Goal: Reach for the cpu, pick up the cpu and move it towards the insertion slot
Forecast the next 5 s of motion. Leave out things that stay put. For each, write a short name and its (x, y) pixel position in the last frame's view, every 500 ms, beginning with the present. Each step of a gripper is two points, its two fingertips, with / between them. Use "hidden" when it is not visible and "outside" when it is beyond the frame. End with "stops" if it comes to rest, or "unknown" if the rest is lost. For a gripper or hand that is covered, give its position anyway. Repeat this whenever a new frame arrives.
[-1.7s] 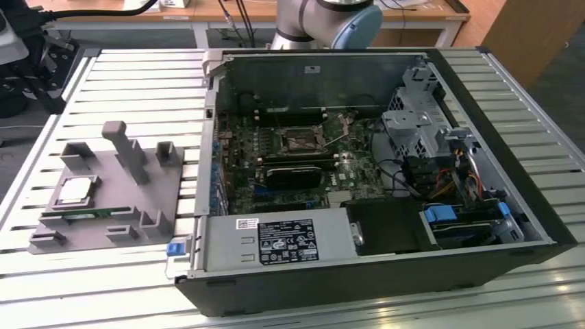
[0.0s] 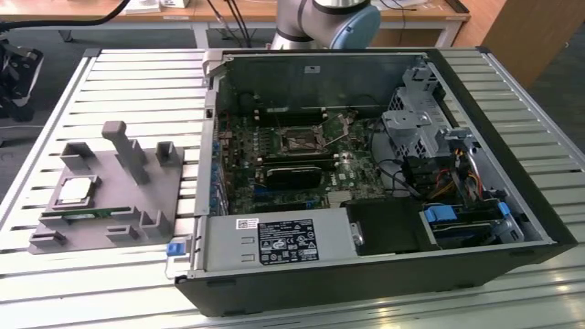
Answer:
gripper: (30, 114)/(30, 114) (36, 117)/(25, 118) (48, 121)/(17, 123) (57, 125)/(12, 127) (63, 128)/(10, 131) (65, 132)/(13, 135) (67, 135)/(15, 138) (69, 139)/(18, 141) (72, 143)/(21, 146) (74, 149)/(24, 152) (75, 154)/(26, 157)

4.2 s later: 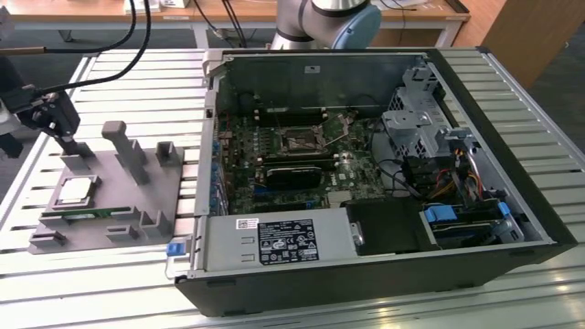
gripper: (73, 146)/(23, 148) (74, 151)/(25, 154) (76, 156)/(28, 159) (79, 160)/(31, 163) (82, 164)/(35, 167) (85, 168)/(38, 171) (89, 170)/(39, 174) (92, 174)/(42, 177) (95, 177)/(46, 180) (97, 180)/(49, 184) (97, 183)/(50, 187)

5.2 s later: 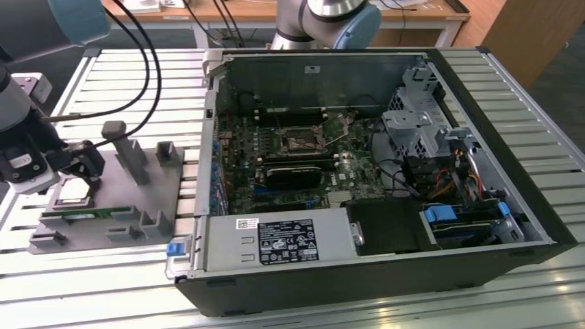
gripper: (98, 184)/(51, 187) (100, 186)/(54, 189) (102, 188)/(56, 191) (103, 189)/(58, 192) (104, 188)/(59, 191) stops

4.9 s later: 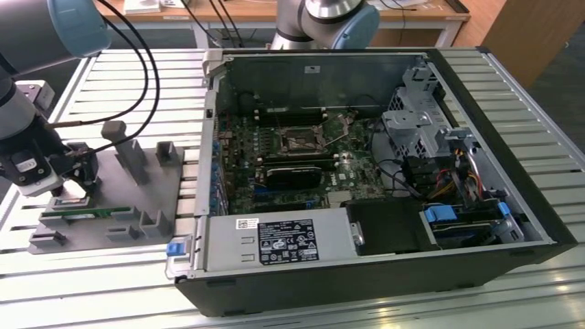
silver square CPU: (74, 189) (73, 189) (73, 187) (70, 186) (69, 184) (67, 182) (66, 181) (65, 180) stops
gripper: (93, 187)/(63, 190) (92, 188)/(64, 190) (91, 186)/(63, 188) (89, 184)/(62, 187) (88, 183)/(60, 185) (88, 182)/(59, 184) (87, 181)/(58, 183) (86, 180)/(57, 182) stops

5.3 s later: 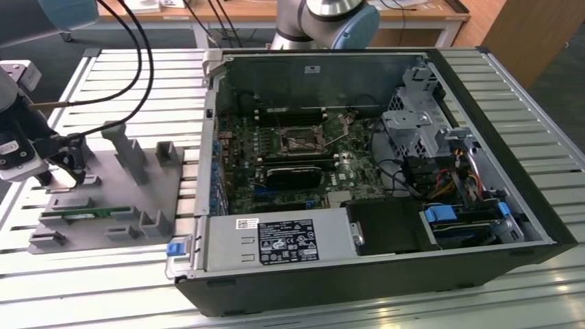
silver square CPU: (61, 176) (61, 175) (60, 174) (59, 174) (58, 173) (58, 172) (57, 172) (56, 170) (52, 167) (49, 164) (47, 161)
gripper: (83, 177)/(54, 179) (82, 176)/(53, 178) (81, 175)/(52, 177) (81, 174)/(51, 176) (80, 173)/(51, 175) (80, 172)/(50, 174) (79, 171)/(50, 173) (78, 169)/(48, 171) (75, 166)/(44, 168) (72, 162)/(41, 164) (69, 159)/(38, 161)

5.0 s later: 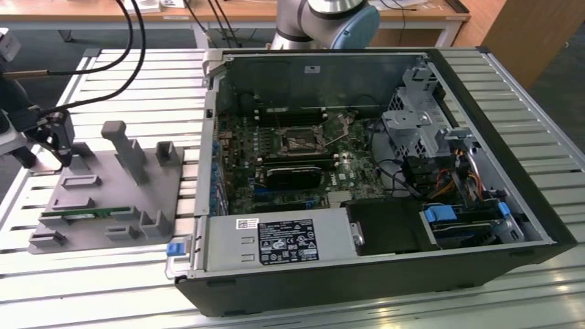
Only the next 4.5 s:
silver square CPU: (47, 161) (45, 159) (44, 157) (42, 156) (41, 155) (40, 153) (38, 151) (36, 149) (34, 147) (31, 144)
gripper: (69, 159)/(38, 161) (68, 158)/(36, 159) (66, 156)/(34, 157) (65, 154)/(33, 156) (63, 153)/(31, 154) (62, 151)/(30, 153) (61, 149)/(28, 151) (59, 147)/(26, 149) (57, 145)/(24, 146) (55, 142)/(21, 144)

